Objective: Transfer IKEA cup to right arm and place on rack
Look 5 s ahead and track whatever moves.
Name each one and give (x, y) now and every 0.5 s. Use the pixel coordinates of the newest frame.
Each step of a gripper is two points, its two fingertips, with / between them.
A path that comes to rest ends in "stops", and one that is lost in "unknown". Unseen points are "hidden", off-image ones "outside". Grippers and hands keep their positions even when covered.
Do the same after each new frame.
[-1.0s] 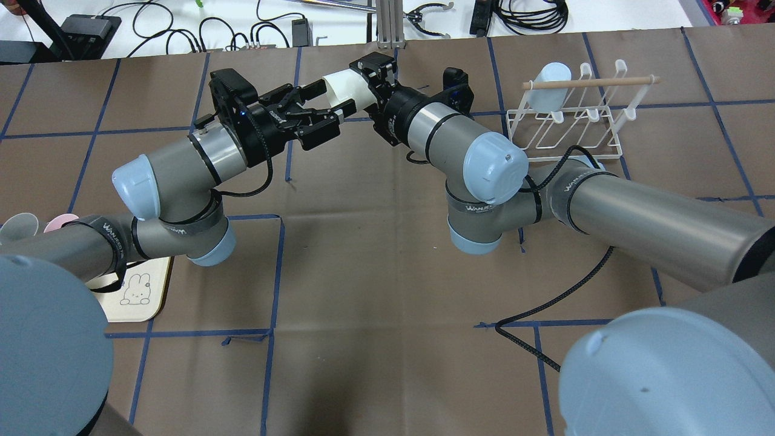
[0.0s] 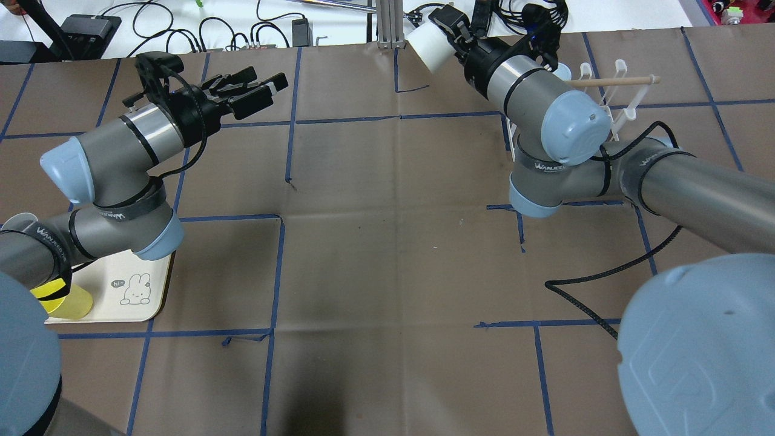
white cup: (431, 45) (506, 28) (586, 16) (661, 4) (658, 10) (652, 18) (644, 24) (636, 32) (632, 38) (628, 43) (616, 70)
robot's left gripper: (255, 72)/(284, 79) (231, 67)/(269, 58) (223, 86)/(270, 75) (195, 114)/(250, 105) (183, 128)/(242, 122) (182, 133)/(242, 126) (182, 134)/(241, 128) (182, 143)/(242, 137) stops
robot's right gripper: (435, 16)/(450, 44) outside/(531, 8) outside (635, 1)/outside (634, 12)/(670, 10) (629, 18)/(665, 16) (623, 23)/(658, 21) (616, 31)/(650, 28) (612, 37)/(645, 35) (609, 41)/(642, 39) (606, 42)/(647, 40)

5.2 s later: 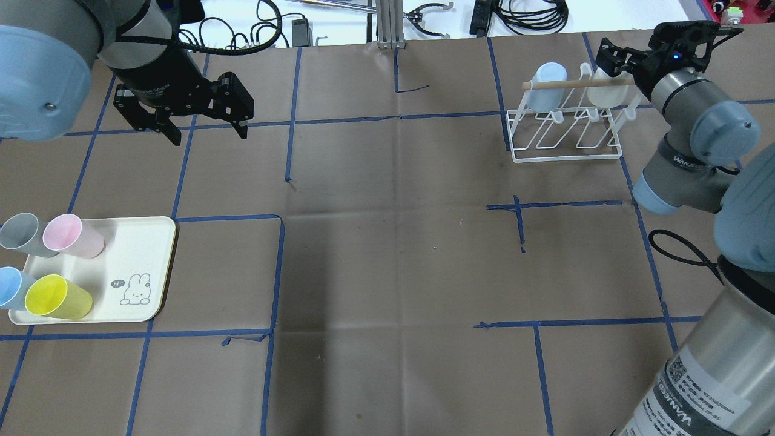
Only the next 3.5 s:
robot's right gripper: (605, 41)/(650, 39) (615, 22)/(663, 19) (613, 5)/(664, 5) (576, 48)/(628, 50) (542, 130)/(596, 134) (538, 170)/(601, 168) (540, 198)/(608, 193) (538, 204)/(606, 200)

